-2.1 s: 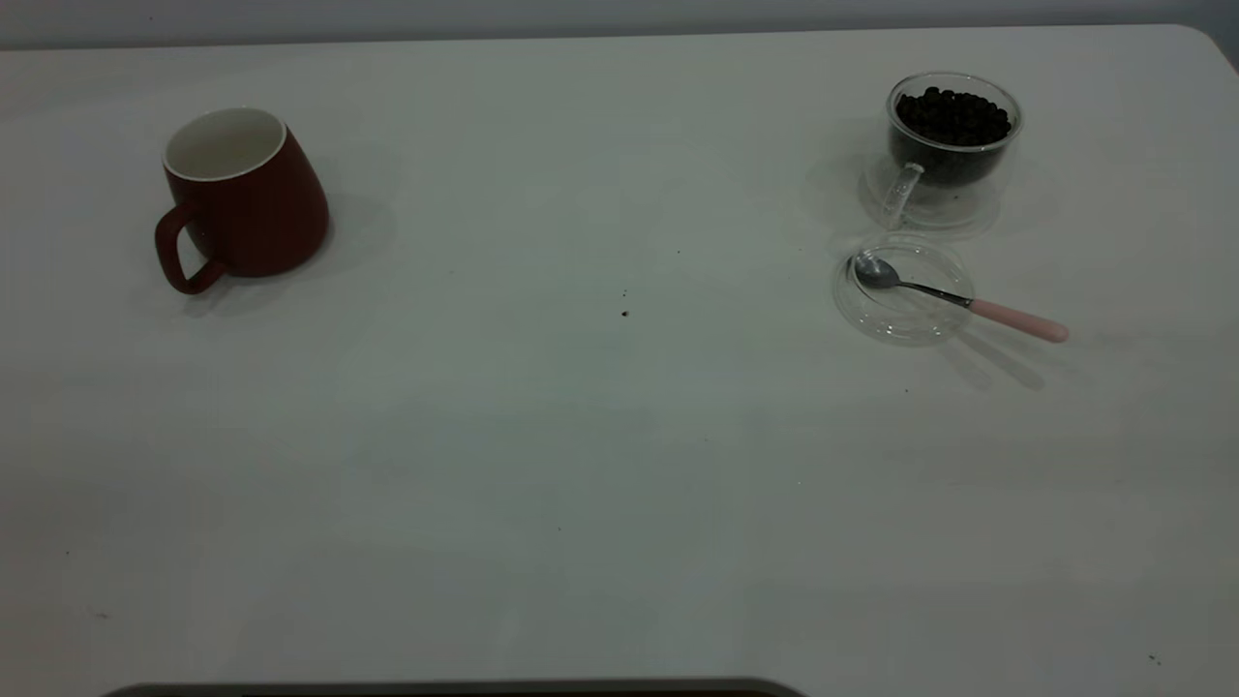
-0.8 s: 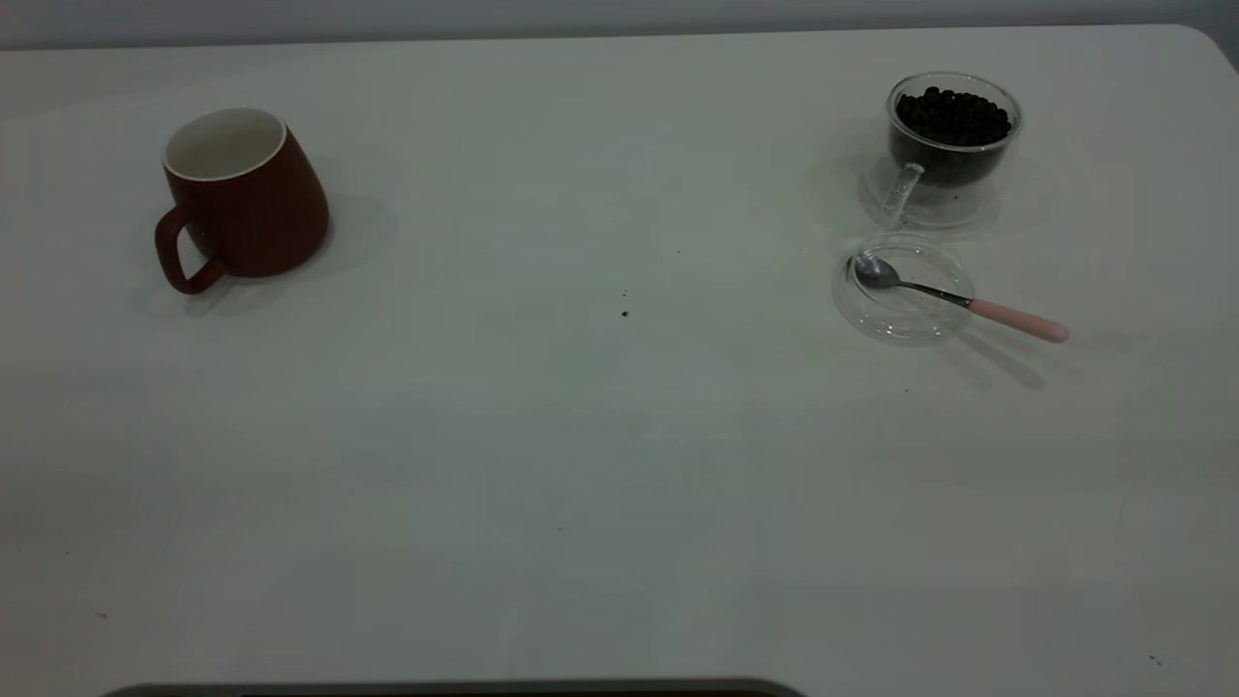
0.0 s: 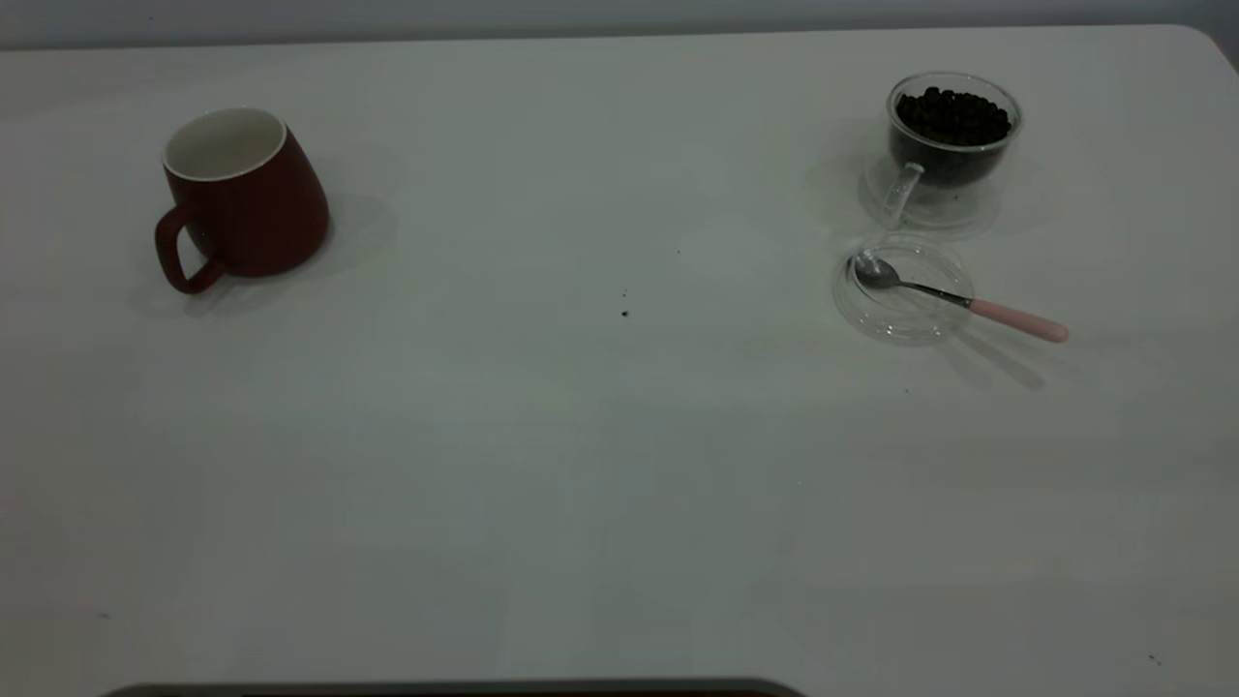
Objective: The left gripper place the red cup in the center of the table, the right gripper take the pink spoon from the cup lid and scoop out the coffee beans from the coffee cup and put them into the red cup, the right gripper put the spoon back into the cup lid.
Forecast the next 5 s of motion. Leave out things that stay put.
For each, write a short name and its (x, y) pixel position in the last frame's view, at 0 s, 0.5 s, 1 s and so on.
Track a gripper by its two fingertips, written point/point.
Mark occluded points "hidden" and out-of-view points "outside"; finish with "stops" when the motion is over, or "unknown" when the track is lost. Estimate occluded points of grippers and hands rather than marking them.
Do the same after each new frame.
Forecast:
red cup: (244, 197) (244, 197) (244, 197) (244, 197) (244, 197) (247, 196) (321, 198) (472, 202) (517, 203) stops
robot's left gripper: outside outside outside outside (37, 126)/(46, 197) (110, 131)/(114, 202) (242, 129)/(239, 201) (407, 132)/(407, 207) (408, 87)/(417, 165) outside outside

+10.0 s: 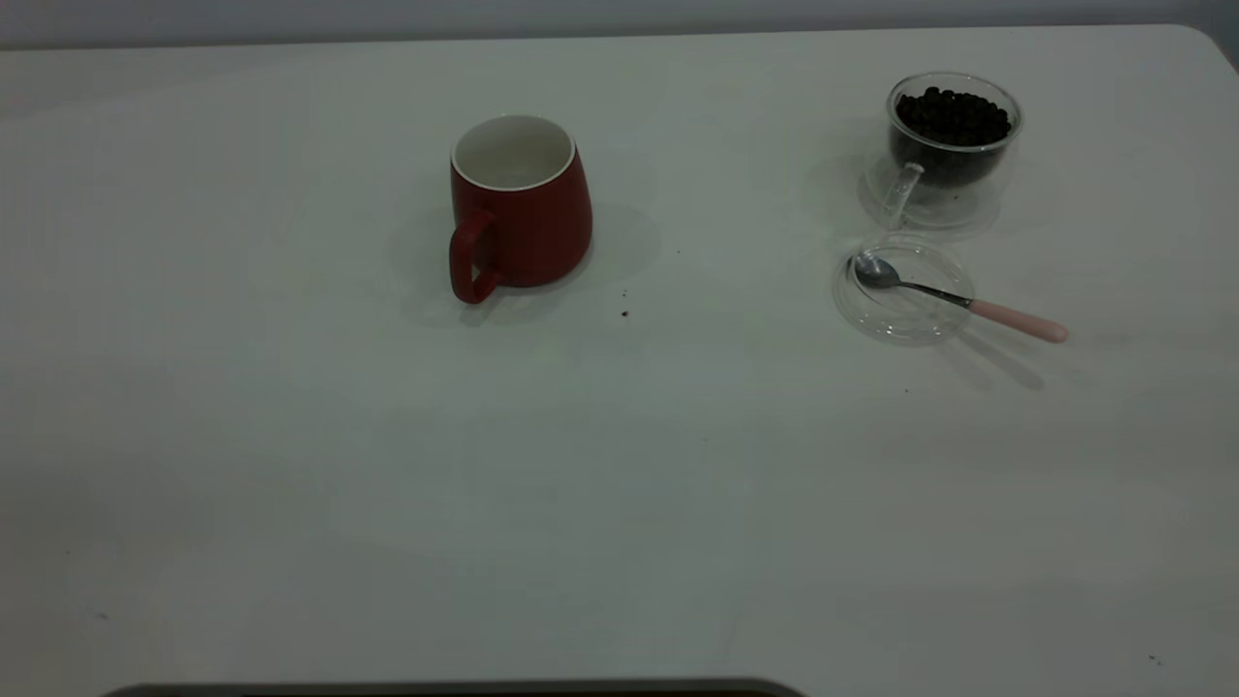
pink-handled spoon: (958, 300) (958, 300) (958, 300) (958, 300) (958, 300) (958, 300) (958, 300) (958, 300) (959, 296) (962, 272) (952, 258)
robot's right gripper: outside outside outside (1101, 110)/(1147, 158) (1019, 233)/(1059, 287) (1021, 312)/(1057, 368) (999, 328)/(1033, 380) (1007, 309)/(1041, 358) (1005, 301)/(1037, 348) (1040, 271)/(1051, 291) (1036, 256)/(1043, 270)

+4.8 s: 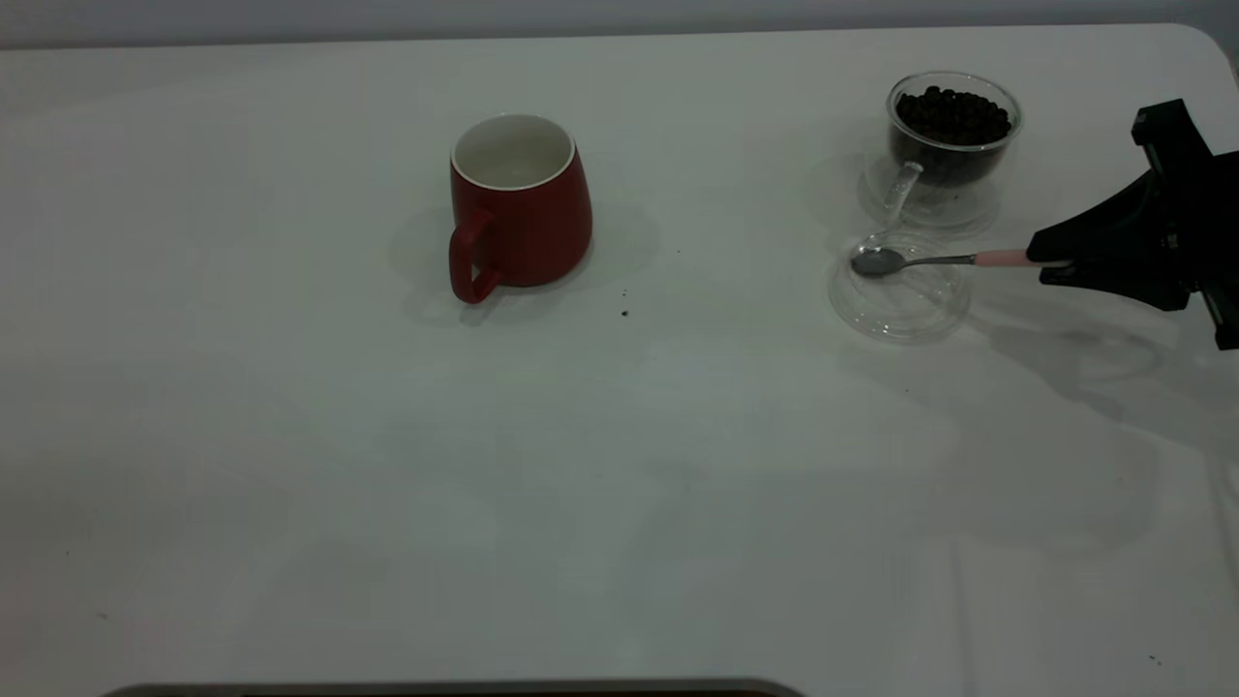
pink-handled spoon: (960, 259) (947, 253) (997, 146) (1047, 68) (1072, 91) (1060, 105) (1037, 122) (1029, 117) (1036, 100) (1046, 81) (1010, 65)
clear glass lid: (898, 288) (873, 287) stops
spoonful of coffee beans: (951, 118) (951, 118) (951, 118) (951, 118) (951, 118) (951, 118) (948, 122) (942, 113) (940, 95) (942, 76) (900, 59)
robot's right gripper: (1038, 255)/(1045, 268) (1038, 250)/(1044, 263) (1096, 112)/(1101, 125) (1144, 47)/(1151, 58) (1164, 69)/(1174, 77) (1147, 82)/(1156, 91) (1115, 110)/(1122, 120) (1098, 113)/(1103, 126) (1126, 102)/(1130, 116) (1146, 84)/(1148, 100) (1149, 57)/(1149, 74)

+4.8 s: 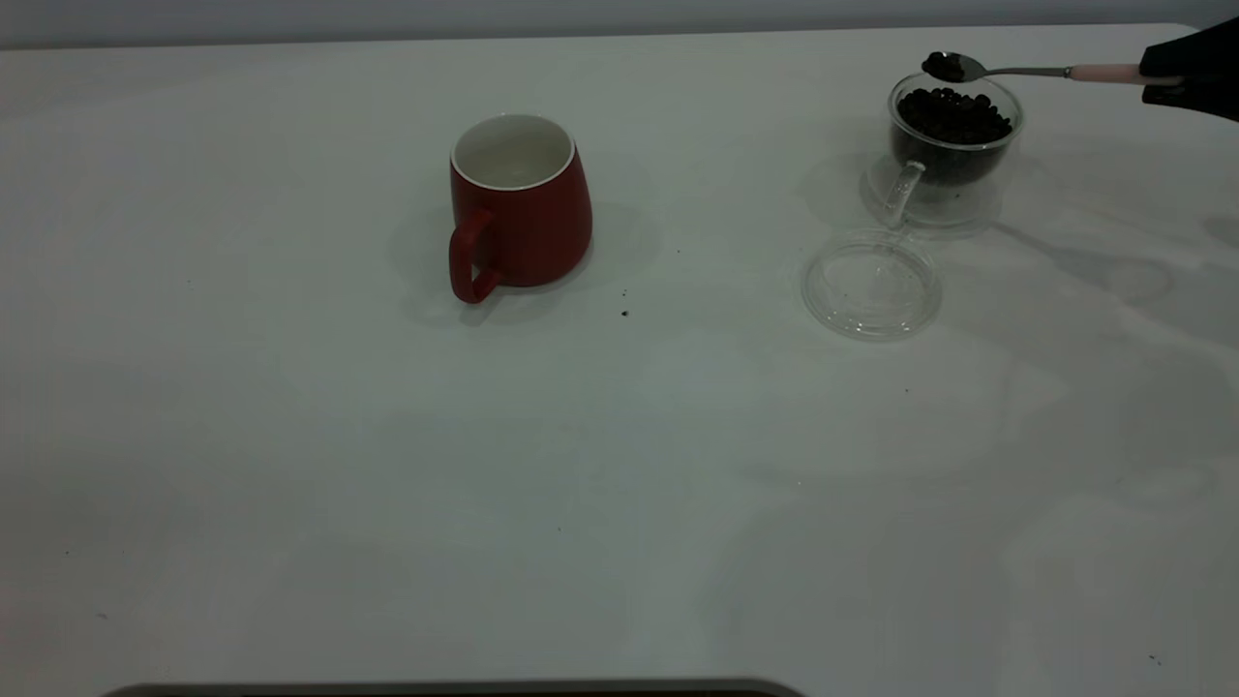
pink-handled spoon: (1051, 72) (965, 57) (878, 42) (750, 37) (676, 65) (643, 80) (633, 86) (630, 87) (629, 86) (628, 85) (753, 162)
spoonful of coffee beans: (943, 66) (855, 52) (767, 38) (643, 34) (574, 66) (546, 85) (539, 92) hidden hidden hidden hidden
robot's right gripper: (1150, 71)/(1151, 87) (1146, 55)/(1146, 72) (992, 39)/(993, 56) (829, 32)/(831, 49) (759, 66)/(764, 82) (723, 63)/(729, 79) (718, 65)/(725, 79) (707, 85)/(715, 96) (711, 91)/(720, 99) (707, 82)/(714, 90) (850, 160)/(854, 175)

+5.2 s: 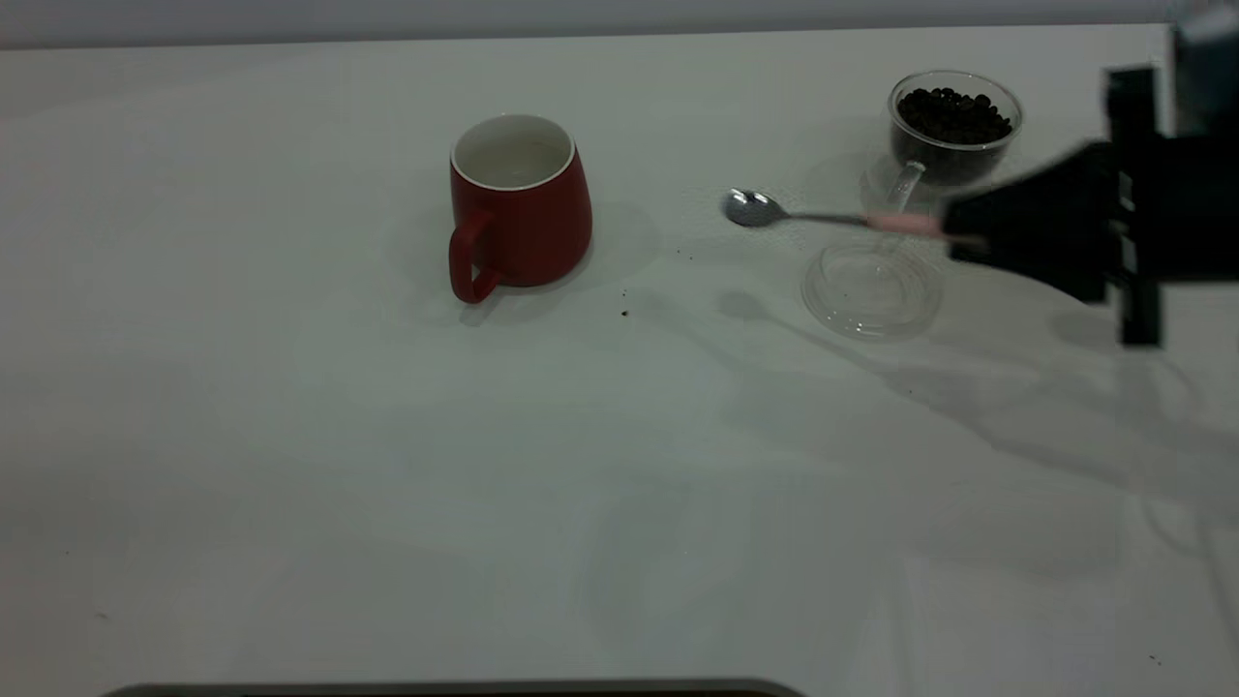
pink-handled spoon: (850, 221) (958, 255) (991, 278) (982, 273) (946, 283) (929, 284) stops
robot's right gripper: (948, 226)/(952, 241) (1082, 270)/(1085, 286) (1087, 273)/(1091, 289) (1072, 264)/(1077, 279) (1024, 291)/(1028, 305) (1004, 289)/(1008, 303) (999, 280)/(1025, 341) (1125, 275)/(1189, 333) outside outside outside

